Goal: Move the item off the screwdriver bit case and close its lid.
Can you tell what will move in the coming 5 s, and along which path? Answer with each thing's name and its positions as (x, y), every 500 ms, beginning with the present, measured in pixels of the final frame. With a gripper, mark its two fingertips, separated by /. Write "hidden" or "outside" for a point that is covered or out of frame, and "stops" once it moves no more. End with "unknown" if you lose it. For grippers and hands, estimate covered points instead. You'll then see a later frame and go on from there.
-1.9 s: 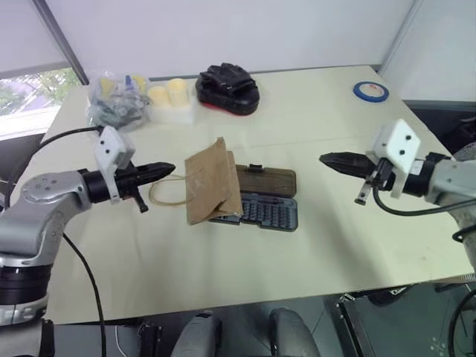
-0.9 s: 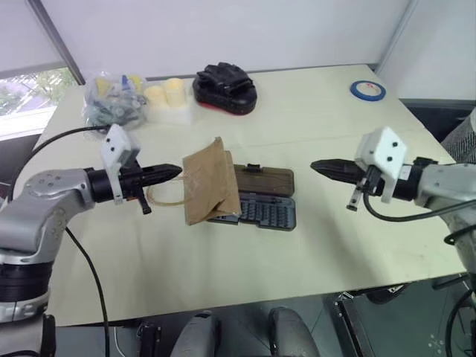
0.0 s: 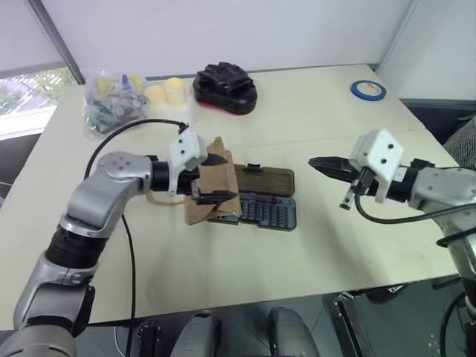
brown paper bag: (210, 183) (212, 182) (203, 171) (153, 168) (82, 187) (66, 188) (73, 185) stops
left gripper: (228, 161)/(237, 194) (226, 176)/(240, 202) (218, 187)/(220, 190) (156, 183)/(158, 185) (85, 205)/(88, 206) (59, 203)/(75, 204) (80, 163)/(115, 168) (158, 138)/(187, 157) (190, 158)/(211, 182) (197, 165)/(216, 189) (197, 165)/(217, 188)
right gripper: (309, 162)/(309, 160) (306, 165)/(307, 163) (304, 167)/(305, 165) (297, 168)/(298, 166) (280, 169)/(281, 166) (274, 169)/(274, 167) (274, 169)/(275, 167) (273, 166)/(276, 163) (269, 163)/(287, 155) (275, 181)/(286, 174) (283, 177)/(287, 177)

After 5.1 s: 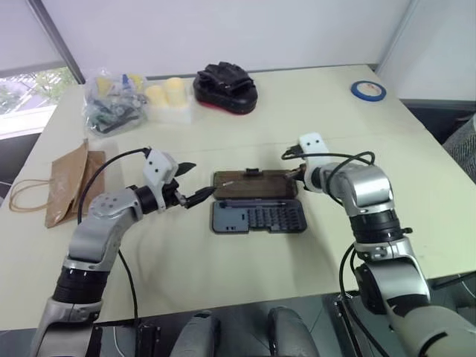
dark screwdriver bit case: (257, 202) (258, 210) (260, 221) stops
left gripper: (196, 164)/(217, 187) (195, 160)/(215, 183) (193, 157)/(213, 179) (196, 160)/(217, 182) (200, 163)/(220, 185) (222, 198)/(232, 213) (233, 243)/(234, 247) (235, 242)/(236, 246) (237, 241)/(238, 244) (237, 239)/(238, 242) (237, 237)/(237, 239)
right gripper: (285, 175)/(288, 176) (284, 182)/(287, 183) (285, 192)/(288, 190) (282, 187)/(289, 187) (278, 182)/(291, 184) (280, 168)/(294, 164) (277, 168)/(295, 157) (272, 179)/(285, 165) (267, 189)/(275, 172) (265, 190)/(271, 177) (266, 189)/(269, 183)

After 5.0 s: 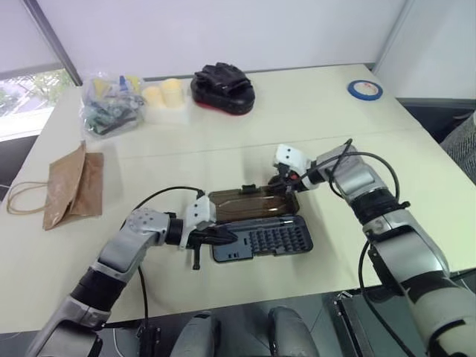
dark screwdriver bit case: (259, 223) (254, 220) (253, 219) (253, 217) (253, 217) (254, 218) (255, 221) (256, 235) stops
left gripper: (237, 237)/(237, 239) (225, 213)/(226, 216) (209, 186)/(210, 188) (193, 158)/(195, 161) (214, 184)/(215, 187) (222, 189)/(223, 192) (227, 190)/(227, 193) (225, 215)/(225, 218) (231, 213)/(231, 216) (247, 202)/(247, 205) (231, 234)/(230, 237)
right gripper: (266, 189)/(269, 183) (268, 190)/(269, 187) (270, 194)/(270, 190) (271, 197)/(271, 193) (270, 197)/(270, 193) (275, 196)/(277, 162) (305, 167)/(317, 132) (316, 173)/(330, 143) (289, 185)/(297, 169) (260, 234)/(262, 231) (265, 256)/(266, 253)

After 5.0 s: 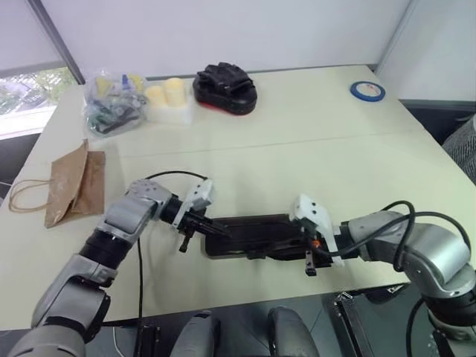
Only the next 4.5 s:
left gripper: (231, 234)/(230, 237) (242, 229)/(241, 231) (253, 219)/(252, 221) (261, 210)/(260, 213) (261, 219)/(260, 222) (261, 225)/(260, 228) (261, 227)/(260, 230) (260, 228)/(259, 231) (257, 226)/(256, 229) (254, 219)/(254, 222)
right gripper: (265, 256)/(266, 253) (263, 264)/(263, 261) (253, 260)/(254, 257) (245, 256)/(245, 253) (245, 258)/(246, 255) (245, 259)/(245, 256) (244, 257)/(245, 254) (247, 254)/(248, 251) (247, 249)/(248, 246) (265, 241)/(266, 238)

